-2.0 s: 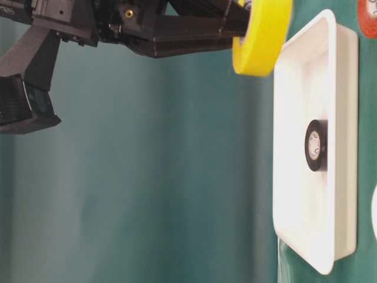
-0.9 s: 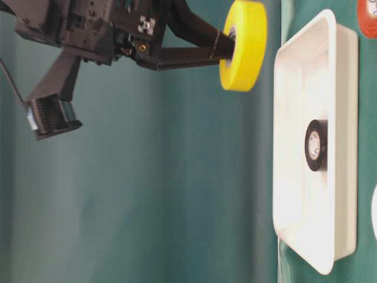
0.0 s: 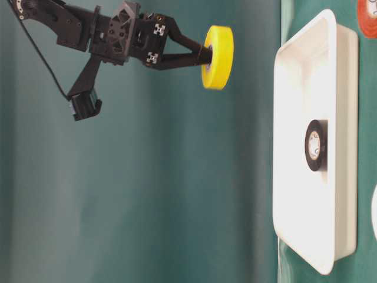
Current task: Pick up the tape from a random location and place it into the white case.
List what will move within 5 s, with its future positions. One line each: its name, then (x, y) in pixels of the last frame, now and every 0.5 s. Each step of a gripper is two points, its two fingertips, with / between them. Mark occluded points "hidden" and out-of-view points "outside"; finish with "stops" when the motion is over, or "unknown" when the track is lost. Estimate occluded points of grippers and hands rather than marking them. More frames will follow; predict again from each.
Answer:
yellow tape roll: (217, 57) (212, 82) (211, 92) (244, 89) (299, 87) (313, 86) (317, 85) stops
right gripper: (215, 57)/(210, 59) (210, 81)/(206, 82) (209, 90)/(205, 91) (242, 88)/(238, 89) (297, 86)/(293, 87) (313, 86)/(309, 86) (315, 87)/(312, 86) (295, 86)/(292, 87) (244, 76)/(240, 77) (229, 73)/(225, 75) (244, 85)/(237, 89)

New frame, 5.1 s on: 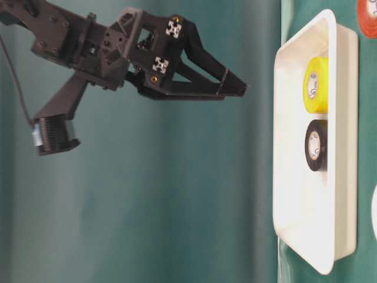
right gripper: (247, 88)/(240, 92) (237, 84)/(227, 91) (190, 47)/(177, 61) outside outside outside outside outside outside outside outside

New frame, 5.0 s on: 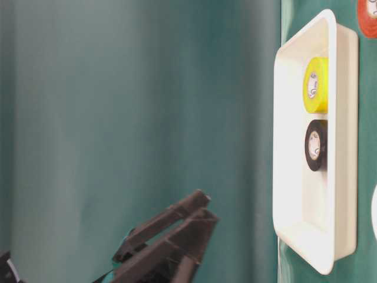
left gripper: (216, 217)/(207, 196) (282, 228)/(260, 208) (281, 233)/(259, 214) (281, 232)/(259, 213) (289, 232)/(265, 213) (312, 228)/(283, 210) (366, 224)/(333, 206) (376, 228)/(371, 217) (376, 226)/(376, 214) (376, 221)/(376, 215) (376, 224)/(376, 220)

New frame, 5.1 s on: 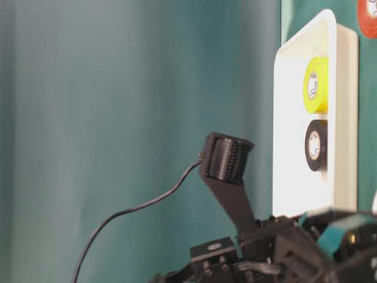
white tape roll: (376, 221) (287, 232) (165, 228) (116, 233) (117, 232) (126, 227) (134, 222) (134, 220) (144, 203) (163, 195) (206, 200)
left gripper: (376, 225)/(376, 221) (299, 235)/(286, 227) (177, 231)/(164, 225) (121, 240)/(111, 232) (123, 238)/(112, 231) (132, 225)/(124, 223) (140, 215)/(133, 215) (139, 211)/(134, 212) (150, 193)/(145, 194) (170, 185)/(164, 186) (216, 190)/(208, 190)

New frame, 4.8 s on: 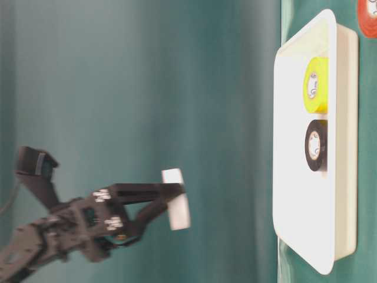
white tape roll: (176, 199) (243, 202) (285, 202) (287, 204) (316, 202) stops
left gripper: (184, 189)/(178, 190) (255, 191)/(246, 191) (300, 191)/(290, 191) (303, 194)/(293, 193) (306, 192)/(302, 189) (278, 195)/(275, 192) (195, 200)/(197, 191) (163, 205)/(164, 195) (157, 211)/(157, 200) (154, 217)/(153, 205) (152, 223)/(149, 210)

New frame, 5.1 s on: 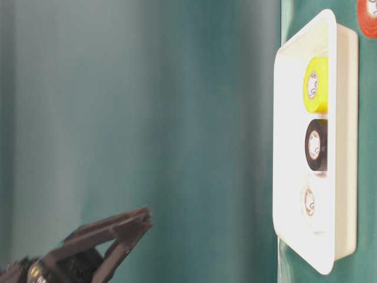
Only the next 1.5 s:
left gripper: (151, 223)/(148, 211) (125, 270)/(127, 252) (137, 282)/(140, 270) (151, 282)/(154, 282)

